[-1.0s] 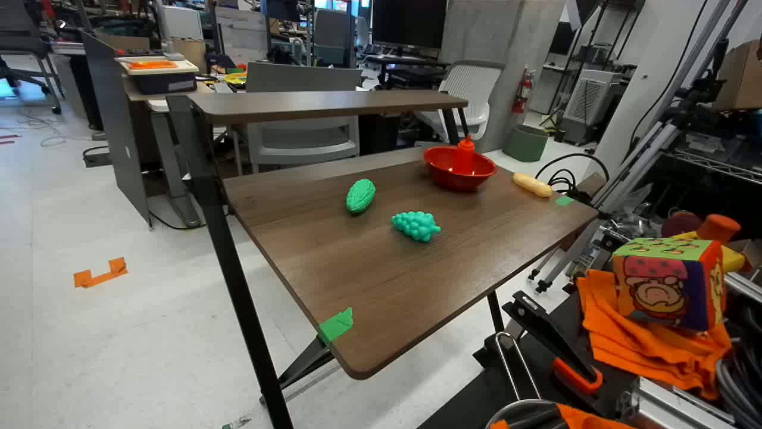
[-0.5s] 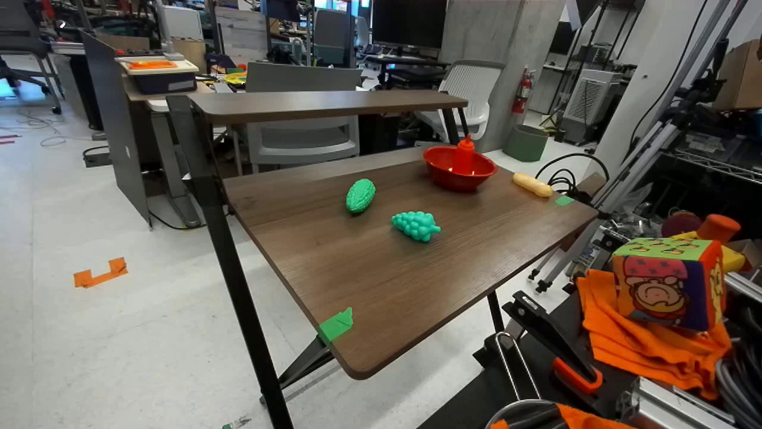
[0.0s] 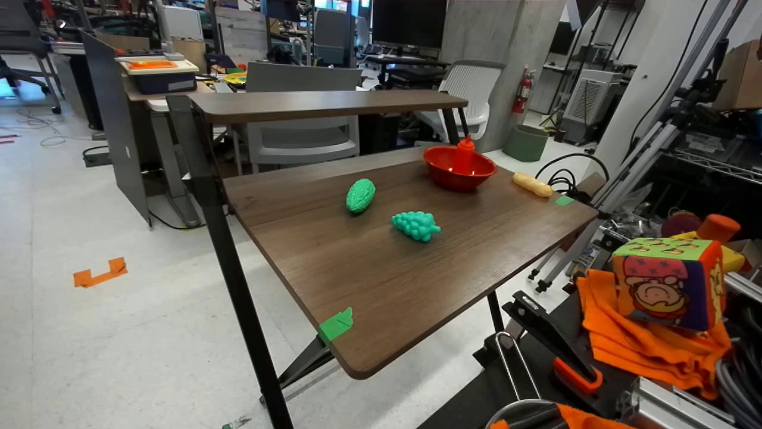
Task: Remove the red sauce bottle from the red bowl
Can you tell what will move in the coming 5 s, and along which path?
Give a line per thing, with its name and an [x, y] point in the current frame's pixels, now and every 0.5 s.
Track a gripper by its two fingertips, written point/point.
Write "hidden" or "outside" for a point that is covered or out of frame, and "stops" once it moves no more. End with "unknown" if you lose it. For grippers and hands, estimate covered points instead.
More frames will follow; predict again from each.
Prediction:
red sauce bottle: [463, 160] [463, 160] [463, 160] [463, 160] [463, 160] [463, 160] [463, 160] [464, 155] [464, 122] [507, 100] [508, 135]
gripper: outside [571, 10]/outside [519, 75]/[482, 69] [506, 105]/[473, 108] [496, 125]/[466, 133] [489, 139]/[459, 151] [484, 147]/[455, 159] [476, 155]/[464, 161] [475, 116]/[463, 120] [522, 90]/[514, 90] [526, 129]/[519, 131]

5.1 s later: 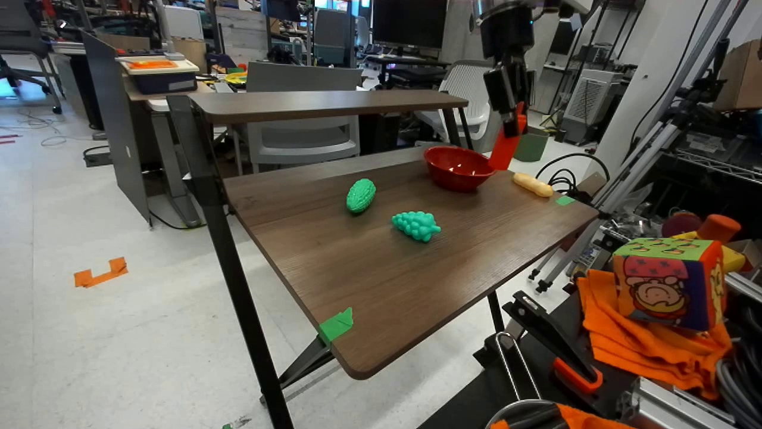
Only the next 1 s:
red sauce bottle: [507, 141] [495, 178] [494, 190]
gripper: [521, 135]/[513, 137] [507, 175]/[496, 179] [507, 184]/[497, 189]

